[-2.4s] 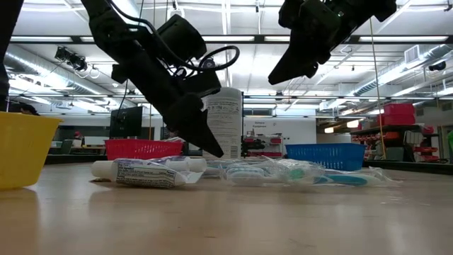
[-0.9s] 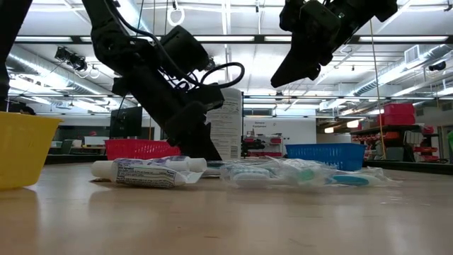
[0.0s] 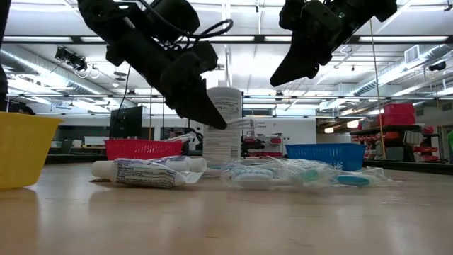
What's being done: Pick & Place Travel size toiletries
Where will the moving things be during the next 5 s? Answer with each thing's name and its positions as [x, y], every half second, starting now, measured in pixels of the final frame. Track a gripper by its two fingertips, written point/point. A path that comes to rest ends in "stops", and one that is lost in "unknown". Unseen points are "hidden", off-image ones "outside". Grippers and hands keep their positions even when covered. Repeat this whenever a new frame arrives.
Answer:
clear packet of cotton swabs: [232, 125] [230, 103] [229, 80] [221, 71] [218, 65] [224, 52] [226, 47] [225, 47] [224, 48] [227, 52] [246, 63]
robot's left gripper: [224, 128]/[225, 127] [221, 101]/[221, 100] [222, 86]/[222, 84] [211, 71]/[212, 70] [210, 70]/[210, 68] [219, 53]/[218, 50] [220, 50]/[220, 47] [220, 50]/[220, 47] [218, 52]/[218, 49] [215, 63]/[215, 53] [202, 43]/[201, 30]
robot's right gripper: [272, 81]/[272, 83] [272, 81]/[272, 84] [266, 73]/[266, 77] [266, 71]/[266, 78] [261, 63]/[263, 72] [243, 24]/[246, 42] [232, 35]/[235, 50] [233, 38]/[234, 44] [234, 37]/[234, 42] [235, 39]/[235, 44] [240, 45]/[241, 50]

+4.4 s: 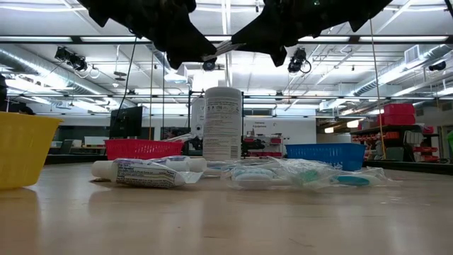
clear packet of cotton swabs: [224, 50] [242, 61] [260, 71] [291, 106] [311, 123] [311, 138] hidden hidden hidden hidden hidden
robot's left gripper: [215, 61]/[215, 53] [203, 50]/[202, 37] [200, 38]/[199, 29] [200, 37]/[199, 29] [200, 38]/[199, 29] [200, 38]/[200, 30] [200, 40]/[200, 32] [199, 41]/[199, 33] stops
robot's right gripper: [234, 39]/[234, 43] [239, 46]/[239, 50] [261, 58]/[262, 61] [300, 99]/[301, 100] [318, 119]/[320, 118] [313, 132]/[317, 132] [304, 126]/[312, 128] [285, 100]/[289, 104] [291, 89]/[288, 96] [295, 99]/[289, 108] [297, 121]/[288, 129]

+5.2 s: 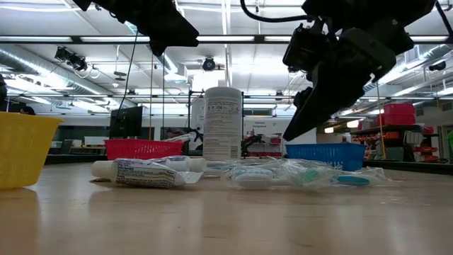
plastic-wrapped toothbrush: [253, 169] [253, 169] [253, 170] [251, 162] [245, 142] [238, 122] [234, 101] [225, 84] [219, 69] [215, 55] [214, 46]
white toothpaste tube: [168, 166] [168, 166] [168, 166] [167, 167] [164, 167] [160, 167] stops
robot's left gripper: [198, 44]/[198, 36] [198, 44]/[198, 36] [198, 44]/[198, 36] [198, 44]/[198, 36] [198, 44]/[198, 36] [198, 44]/[198, 36] [198, 43]/[198, 35] [195, 41]/[194, 28] [192, 46]/[190, 28] [191, 47]/[189, 30] [192, 45]/[190, 32]
robot's right gripper: [295, 130]/[286, 138] [300, 168]/[288, 171] [299, 176]/[291, 177] [297, 177]/[293, 177] [298, 174]/[294, 175] [280, 138]/[278, 140] [270, 110]/[269, 112] [261, 100]/[261, 102] [248, 82]/[249, 84] [242, 69]/[243, 72] [240, 64]/[241, 67]

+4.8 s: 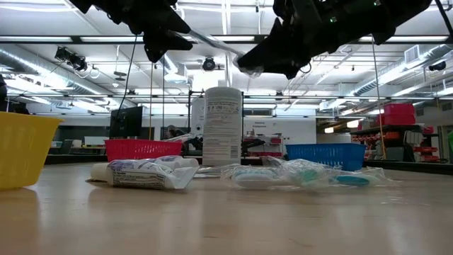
plastic-wrapped toothbrush: [213, 45] [216, 47] [216, 47] [216, 47] [216, 47] [215, 50] [213, 61] [207, 63] [189, 58] [170, 63] [147, 86]
robot's left gripper: [191, 47]/[189, 31] [192, 42]/[190, 31] [191, 39]/[190, 33] [191, 39]/[190, 34] [191, 39]/[190, 34] [191, 40]/[190, 35] [188, 47]/[188, 43] [184, 54]/[183, 50] [166, 44]/[166, 40] [149, 49]/[149, 46] [129, 71]/[130, 70]
robot's right gripper: [240, 64]/[241, 67] [242, 68]/[242, 71] [242, 68]/[242, 71] [242, 68]/[242, 71] [242, 68]/[242, 71] [242, 67]/[243, 72] [235, 49]/[237, 62] [232, 42]/[234, 55] [233, 45]/[234, 54] stops

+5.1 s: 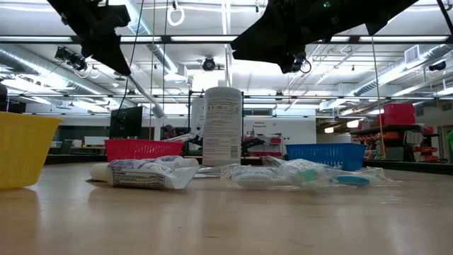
plastic-wrapped toothbrush: [142, 91] [139, 112] [138, 123] [143, 124] [121, 134] [115, 137] stops
robot's left gripper: [127, 75]/[129, 74] [125, 93]/[127, 93] [128, 106]/[130, 107] [135, 106]/[138, 107] [132, 109]/[139, 110] [138, 95]/[146, 92] [162, 71]/[165, 66] [173, 51]/[174, 46] [173, 34]/[173, 32] [173, 31]/[173, 31] [196, 47]/[196, 46]
robot's right gripper: [233, 46]/[235, 55] [234, 48]/[235, 57] [234, 49]/[236, 57] [235, 52]/[236, 59] [234, 51]/[236, 59] [235, 53]/[237, 61] [245, 72]/[246, 81] [254, 83]/[253, 91] stops

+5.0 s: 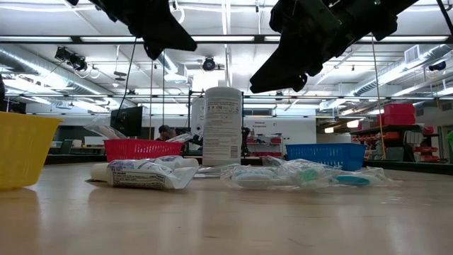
clear packet of cotton swabs: [212, 172] [212, 172] [212, 172] [212, 172] [212, 172] [212, 172] [212, 172] [212, 172] [210, 170] [207, 167] [198, 148]
robot's left gripper: [196, 47]/[196, 46] [196, 78]/[196, 77] [195, 80]/[195, 79] [195, 81]/[195, 80] [195, 77]/[195, 77] [191, 46]/[191, 45] [190, 42]/[189, 41] [188, 43]/[188, 42] [182, 50]/[182, 49] [163, 72]/[162, 71] [161, 68]/[161, 67]
robot's right gripper: [253, 83]/[253, 89] [253, 82]/[253, 90] [254, 79]/[252, 92] [244, 62]/[243, 76] [235, 73]/[233, 87] [222, 116]/[219, 121] [220, 155]/[219, 156] [225, 173]/[222, 172] [224, 173]/[223, 172] [224, 172]/[223, 172] [208, 142]/[208, 144]

